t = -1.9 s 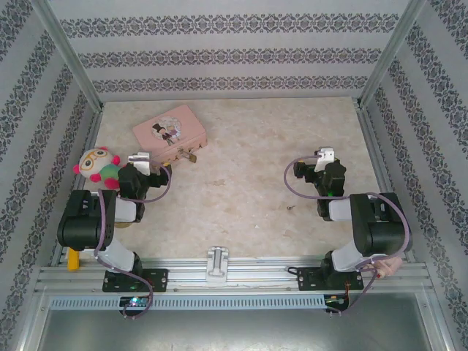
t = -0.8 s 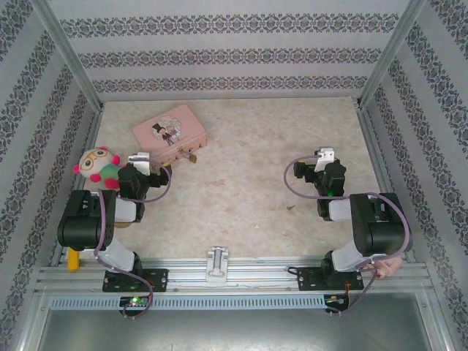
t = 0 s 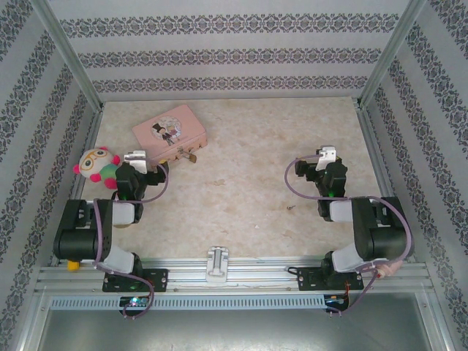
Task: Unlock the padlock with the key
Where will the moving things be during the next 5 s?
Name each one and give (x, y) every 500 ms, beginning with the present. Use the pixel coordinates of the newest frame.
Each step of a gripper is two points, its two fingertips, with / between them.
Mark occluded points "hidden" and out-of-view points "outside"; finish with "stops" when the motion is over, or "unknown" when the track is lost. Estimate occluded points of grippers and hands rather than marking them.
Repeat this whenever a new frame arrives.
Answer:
pink tin box: (170, 137) (170, 137) (170, 137) (171, 137) (178, 137) (199, 137) (212, 143) (223, 158) (229, 166) stops
brass padlock: (189, 156) (189, 156) (189, 156) (190, 156) (194, 158) (208, 164) (218, 173) (227, 190) (230, 200) stops
robot's left gripper: (138, 160)/(162, 161) (123, 131)/(148, 124) (133, 129)/(153, 117) (132, 137)/(151, 124) (141, 135)/(159, 125) (165, 131)/(182, 125) (179, 137)/(191, 132) (192, 152)/(203, 147) (193, 163)/(206, 155) (186, 162)/(205, 152) (181, 183)/(202, 177)
robot's right gripper: (302, 157)/(327, 157) (314, 147)/(341, 150) (312, 143)/(338, 150) (305, 145)/(330, 152) (279, 143)/(302, 149) (229, 124)/(243, 126) (235, 139)/(244, 141) (251, 158)/(259, 161) (255, 164)/(270, 168) (282, 182)/(295, 185) (290, 204)/(302, 208)

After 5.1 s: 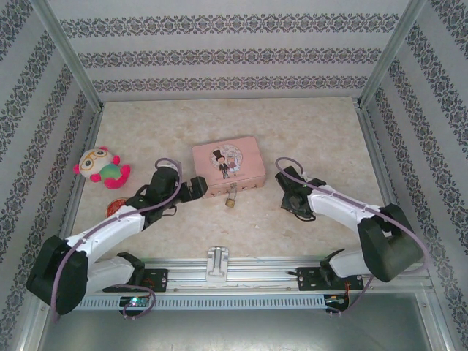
robot's left gripper: (182, 189)/(203, 184) (186, 198)/(208, 195) (188, 195)/(210, 192) (189, 194)/(211, 192) (189, 193)/(212, 192) (186, 190)/(209, 189) (188, 180)/(211, 180) (205, 165)/(224, 176) (224, 161)/(236, 177) (241, 161)/(249, 174) (244, 160)/(251, 173)
robot's right gripper: (290, 204)/(301, 209) (288, 202)/(297, 206) (291, 207)/(298, 210) (293, 212)/(298, 215) (293, 212)/(296, 214) (295, 211)/(296, 211) (287, 188)/(288, 188) (275, 168)/(275, 168) (263, 159)/(263, 159) (250, 155)/(250, 155) (245, 153)/(245, 153)

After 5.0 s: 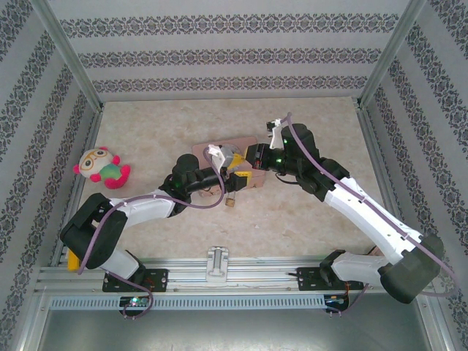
robot's left gripper: (244, 160)/(252, 173) (245, 159)/(250, 169) (244, 157)/(250, 166) (247, 160)/(247, 161) (240, 155)/(241, 155) (231, 150)/(231, 150) (230, 149)/(231, 149) (231, 149)/(231, 149) (230, 148)/(230, 149) (223, 145)/(234, 161) (219, 153)/(231, 169)
robot's right gripper: (245, 153)/(245, 153) (244, 153)/(244, 153) (243, 154)/(244, 154) (242, 154)/(242, 154) (240, 152)/(245, 153) (243, 151)/(249, 153) (234, 150)/(241, 154) (227, 150)/(232, 153) (225, 153)/(228, 154) (233, 152)/(233, 152) (249, 152)/(249, 152)

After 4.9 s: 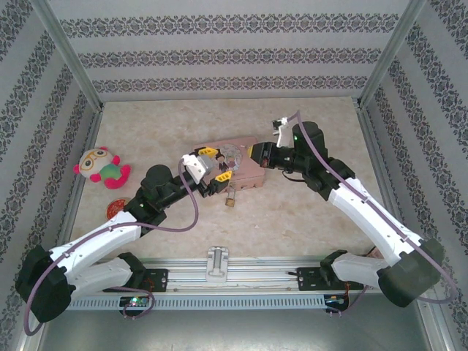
small metal key: (246, 151) (240, 152) (239, 151) (236, 151) (233, 152) (230, 152) (230, 158) (229, 163) (228, 169) stops
robot's left gripper: (217, 153)/(231, 171) (229, 148)/(234, 152) (232, 149)/(234, 151) (232, 148)/(234, 149) (231, 147)/(231, 147) (226, 151)/(226, 151) (225, 166)/(225, 166) stops
robot's right gripper: (249, 151)/(249, 151) (244, 156)/(244, 156) (241, 154)/(242, 154) (239, 153)/(240, 153) (238, 152)/(238, 152) (244, 158)/(250, 157) (241, 168)/(246, 163) (233, 173)/(236, 168) (229, 172)/(231, 169) stops

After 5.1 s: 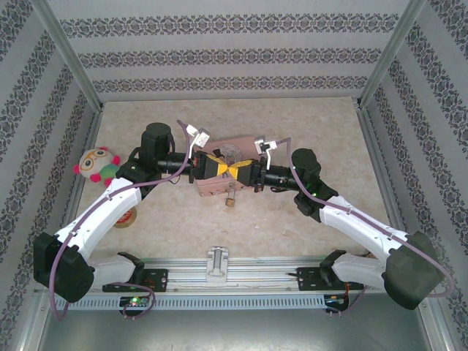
small metal key: (228, 168) (228, 168) (229, 169) (247, 170) (263, 185) (269, 193) (274, 197) (278, 194) (275, 195) stops
robot's left gripper: (226, 167)/(226, 167) (226, 166)/(226, 166) (224, 162)/(226, 166) (205, 148)/(219, 156) (202, 177)/(224, 181) (208, 200)/(228, 204) (219, 199)/(236, 204) (225, 196)/(235, 198) (224, 195)/(237, 195) stops
robot's right gripper: (229, 170)/(230, 169) (230, 170)/(230, 169) (231, 170)/(231, 170) (252, 172)/(252, 172) (267, 187)/(267, 187) (272, 198)/(272, 198) (277, 199)/(277, 199) (281, 197)/(281, 197) (278, 197)/(278, 197) stops

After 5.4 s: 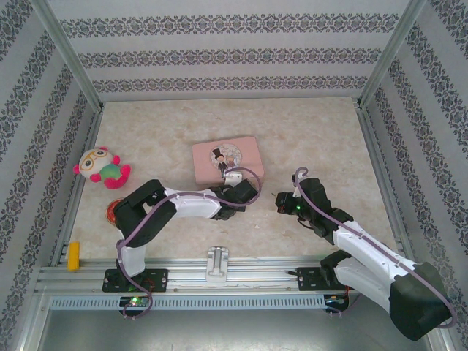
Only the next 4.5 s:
pink tin box: (229, 166) (229, 166) (230, 164) (231, 160) (230, 159) stops
small metal key: (274, 195) (275, 195) (266, 204) (260, 200) (258, 199) stops
robot's left gripper: (227, 196)/(238, 197) (229, 196)/(236, 197) (236, 194)/(243, 194) (244, 189)/(250, 188) (247, 188)/(252, 185) (248, 186)/(253, 183) stops
robot's right gripper: (277, 197)/(277, 197) (278, 197)/(278, 197) (269, 206)/(269, 206) (262, 202)/(262, 202) (263, 203)/(263, 203) (259, 202)/(260, 202) stops

